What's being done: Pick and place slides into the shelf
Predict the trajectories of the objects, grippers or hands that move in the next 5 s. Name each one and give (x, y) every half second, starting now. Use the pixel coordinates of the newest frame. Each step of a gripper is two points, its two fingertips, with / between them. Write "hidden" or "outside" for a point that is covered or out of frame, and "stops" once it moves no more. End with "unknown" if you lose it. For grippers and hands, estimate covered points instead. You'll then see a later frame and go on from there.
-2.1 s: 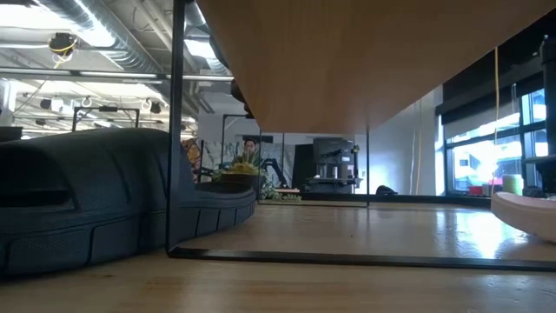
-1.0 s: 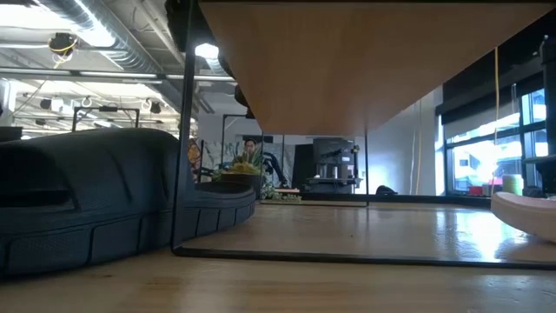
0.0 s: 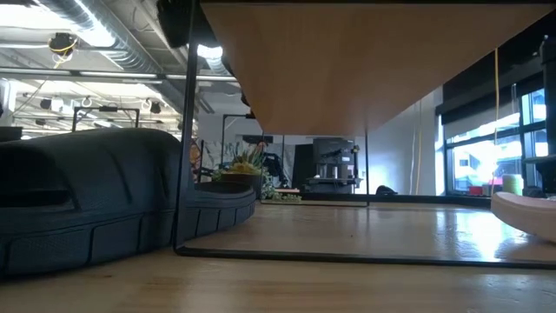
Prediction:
robot's left gripper: (214, 46)/(207, 12) outside outside outside outside outside outside outside outside outside outside
robot's right gripper: outside outside outside/(414, 3) (406, 4)/(401, 20) (406, 5)/(400, 21) (407, 7)/(401, 23) stops

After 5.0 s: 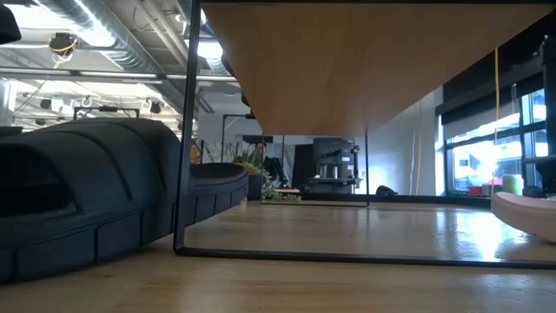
black slide sandal: (106, 194) (104, 191) (85, 187) (80, 76) (50, 65) hidden hidden hidden hidden hidden hidden
robot's right gripper: (408, 9)/(401, 24) (410, 13)/(403, 27) (410, 12)/(403, 26) (409, 11)/(402, 25) (409, 10)/(402, 24) (407, 8)/(400, 22) (395, 11)/(396, 30) (423, 21)/(429, 40) (434, 8)/(440, 29) (431, 12)/(437, 32) (430, 14)/(436, 34)

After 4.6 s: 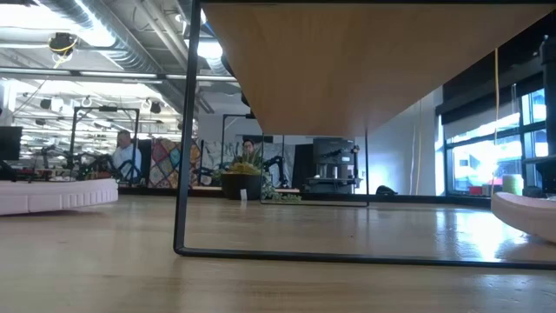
wooden shelf with black metal legs: (365, 103) (363, 103) (360, 104) (358, 104) (355, 106) (353, 108) stops
robot's left gripper: outside outside (218, 8)/(210, 9) (219, 23)/(212, 25) (221, 24)/(213, 26) (230, 28)/(203, 34) (236, 36)/(211, 45) (209, 10)/(185, 10) outside outside (207, 4)/outside
robot's right gripper: (431, 13)/(437, 33) (430, 14)/(436, 34) (430, 14)/(436, 34) (430, 14)/(436, 34) (430, 14)/(436, 34) (430, 14)/(436, 34) (430, 14)/(436, 34) (430, 14)/(436, 34) (415, 10)/(414, 26) (451, 4)/(454, 27) outside

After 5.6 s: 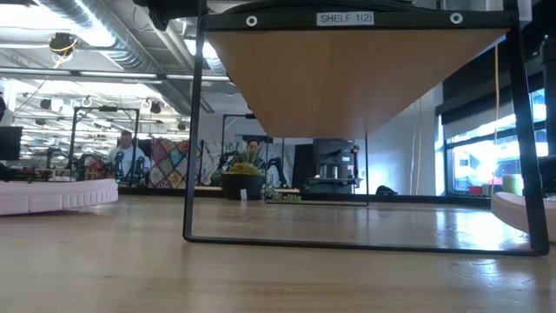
pink slide sandal: (534, 215) (534, 215) (533, 215) (537, 213) (531, 133) (524, 97) (517, 138) (503, 165) (491, 180) (482, 193) (476, 202)
robot's right gripper: outside outside outside outside outside outside outside (554, 151)/(554, 151) (510, 158)/(510, 158) (507, 155)/(501, 163) outside

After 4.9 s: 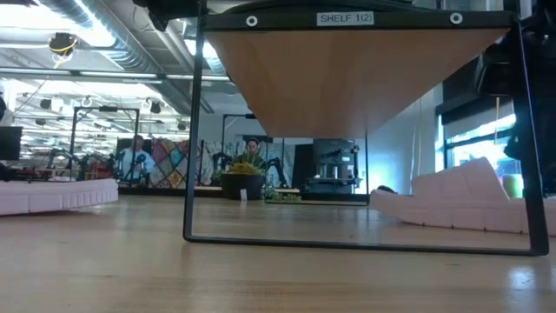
black slide sandal: (330, 4) (330, 4) (330, 4) (330, 4) (326, 4) (306, 5) stops
pink slide sandal: (476, 202) (476, 202) (476, 202) (467, 202) (415, 200) (363, 197) (352, 197) stops
wooden shelf with black metal legs: (350, 110) (350, 110) (350, 110) (350, 110) (348, 110) (337, 110) stops
robot's left gripper: (208, 10)/outside (206, 16)/(203, 4) (205, 17)/(203, 6) (205, 18)/(203, 6) (205, 18)/(202, 6) (205, 18)/(202, 7) (205, 18)/(202, 7) (204, 16)/(201, 3) (198, 4)/outside (153, 54)/(159, 35) (61, 72)/(69, 66)
robot's right gripper: outside/(548, 165) outside outside outside outside (471, 211)/(476, 213) (474, 183)/(478, 187) (472, 104)/(474, 114) outside (445, 1)/(442, 12) (441, 14)/(439, 24)

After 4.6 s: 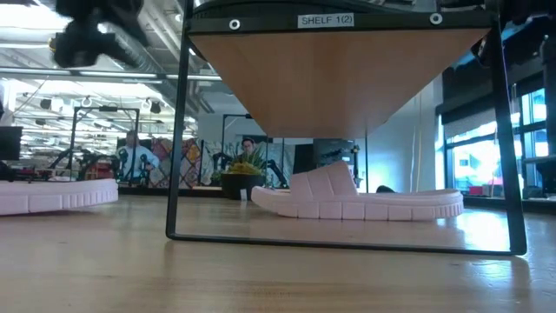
pink slide sandal: (50, 197) (50, 197) (50, 197) (50, 197) (50, 197) (50, 197) (50, 197) (50, 197) (52, 193) (57, 189) (67, 187)
robot's left gripper: (138, 64)/(147, 46) (33, 63)/(40, 59) outside outside outside outside outside outside outside outside outside
robot's right gripper: (443, 5)/(441, 16) (441, 14)/(439, 25) (441, 17)/(439, 27) stops

